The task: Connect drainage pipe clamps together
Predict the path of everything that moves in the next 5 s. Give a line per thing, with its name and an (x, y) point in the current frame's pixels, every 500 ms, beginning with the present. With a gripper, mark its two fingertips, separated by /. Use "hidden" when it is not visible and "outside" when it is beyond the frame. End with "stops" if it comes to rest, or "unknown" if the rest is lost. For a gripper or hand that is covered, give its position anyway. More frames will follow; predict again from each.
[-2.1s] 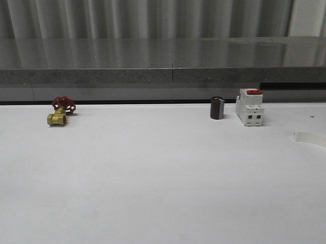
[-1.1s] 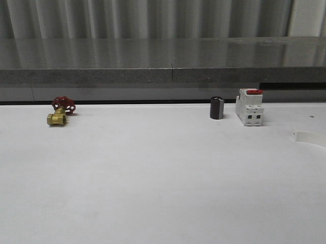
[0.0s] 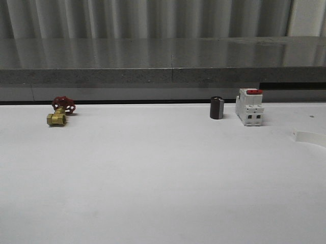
white half-ring pipe clamp: hidden hidden hidden hidden hidden (53, 112) (124, 138) (133, 152) (135, 155) stops
left gripper: outside outside outside outside outside (36, 121)/(43, 119) (96, 145)/(115, 143) (101, 155)/(131, 154) outside outside outside

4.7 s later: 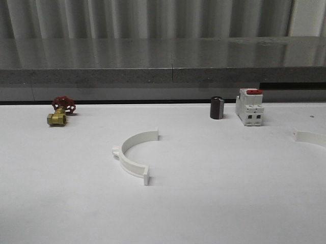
white half-ring pipe clamp: (325, 151) (325, 151) (325, 151) (325, 151) (325, 151) (325, 151) (325, 151) (323, 152) (280, 150) (226, 147) (189, 152)
right gripper: outside outside outside outside outside (324, 139)/(325, 141) (325, 154)/(325, 156) (325, 156)/(325, 158) (285, 154)/(290, 155) (234, 150)/(245, 151) (199, 152)/(214, 153)

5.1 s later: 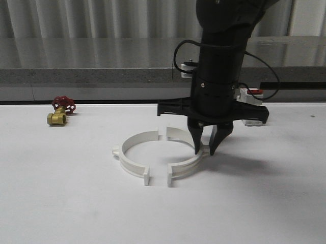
white half-ring pipe clamp: (187, 155) (178, 153) (172, 154) stops
right gripper: (197, 155)/(211, 156) (187, 155)/(202, 157) (181, 156)/(196, 158) (171, 141)/(209, 146) (198, 79)/(234, 83) (296, 50)/(325, 54) outside outside outside outside outside

